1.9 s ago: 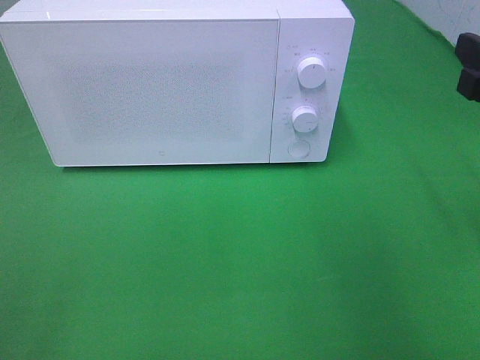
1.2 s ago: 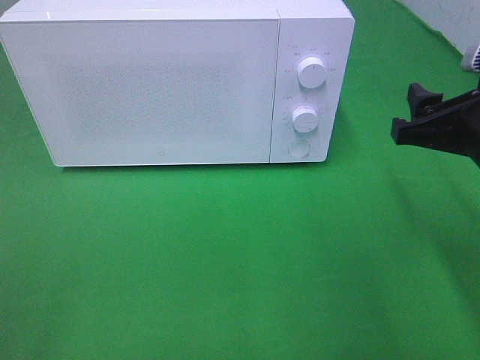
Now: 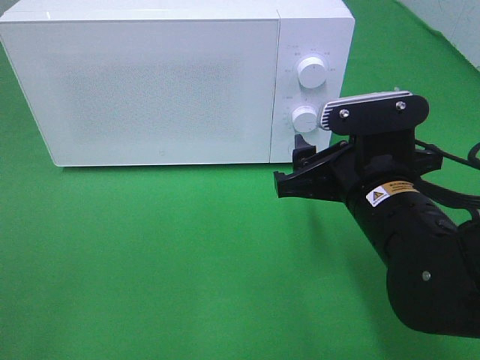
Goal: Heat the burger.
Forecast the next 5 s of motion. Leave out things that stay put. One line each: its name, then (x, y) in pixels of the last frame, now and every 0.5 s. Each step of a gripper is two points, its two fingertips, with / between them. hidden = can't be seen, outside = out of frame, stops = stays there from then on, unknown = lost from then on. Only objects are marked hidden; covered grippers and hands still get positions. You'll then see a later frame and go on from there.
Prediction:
black robot gripper: (300, 137)/(361, 139) (306, 141)/(345, 148) (315, 151)/(317, 157) (313, 164)/(313, 170) (327, 156)/(327, 161) (319, 152)/(319, 158) (312, 149)/(312, 154) (304, 146)/(304, 151) (299, 146)/(299, 151) stops

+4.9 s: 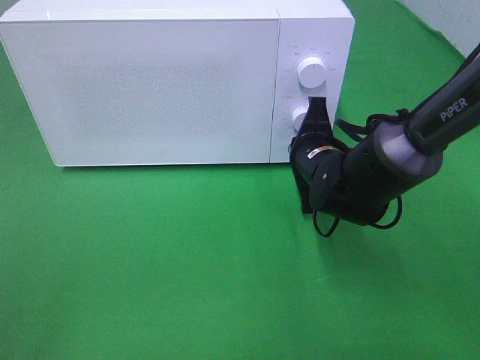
white microwave door: (150, 92) (150, 92) (145, 113) (101, 156) (49, 180) stops
black robot gripper: (298, 145)/(298, 150) (299, 146)/(299, 151) (299, 146)/(299, 151) (299, 146)/(299, 151) (301, 142)/(301, 147) (286, 168)/(287, 174) (275, 178)/(278, 182) (274, 187)/(277, 190) (286, 174)/(289, 179) (292, 146)/(293, 158) (263, 106)/(268, 142)

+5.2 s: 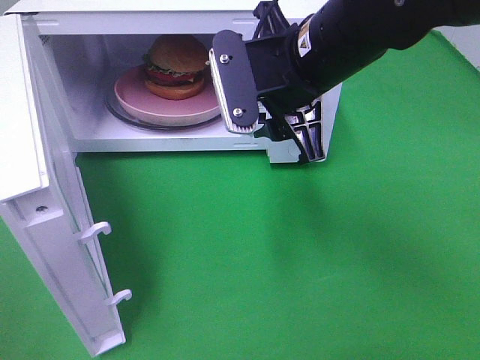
pink plate: (174, 94) (174, 94) (174, 94) (174, 94) (174, 94) (174, 94) (174, 94) (178, 92) (180, 98) (176, 103) (174, 110)
burger: (176, 67) (176, 67) (176, 67) (176, 67) (176, 67) (176, 67) (176, 67) (188, 67) (194, 72) (188, 73) (184, 76)
black robot gripper: (251, 90)/(257, 135) (235, 100)/(243, 147) (217, 109)/(226, 156) (199, 103)/(207, 147) (194, 100)/(201, 142) (190, 97)/(196, 138) (189, 99)/(193, 133) (189, 108)/(192, 126) (190, 117)/(192, 126) (195, 121)/(197, 130) (202, 127)/(205, 136)

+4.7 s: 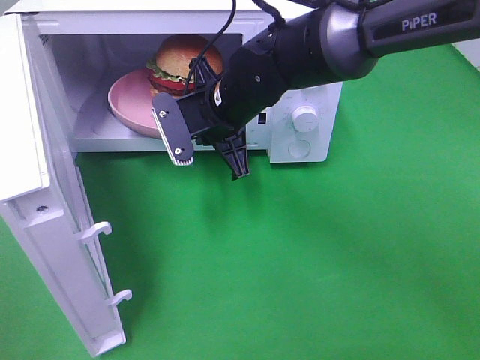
pink plate: (175, 103) (174, 115) (183, 125) (194, 135) (224, 146) (258, 157) (296, 165) (342, 156) (380, 152) (436, 148) (478, 142)
burger: (186, 71) (183, 80) (191, 89) (202, 97) (233, 106) (269, 115) (309, 120) (361, 114) (404, 113) (469, 120) hidden
black robot gripper: (197, 121)/(199, 130) (206, 131)/(209, 140) (222, 139)/(225, 148) (240, 147)/(243, 156) (277, 161)/(280, 171) (317, 177)/(320, 187) (361, 189)/(364, 199) (409, 183)/(411, 193) (442, 178)/(443, 189) (478, 175)/(478, 185) (478, 166)/(478, 177)

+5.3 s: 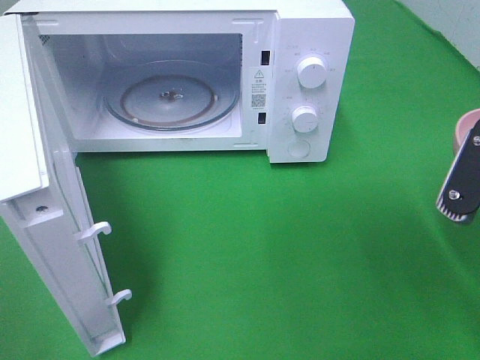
pink plate: (478, 147) hidden hidden hidden hidden hidden hidden (478, 270) stops
black robot gripper: (478, 171)/(478, 181) (478, 202)/(478, 211) (478, 233)/(478, 242) (478, 256)/(477, 265) (469, 266)/(467, 275) (461, 274)/(456, 286) (463, 271)/(444, 296) (464, 268)/(433, 301) (470, 267)/(431, 293) (478, 263)/(450, 289) outside

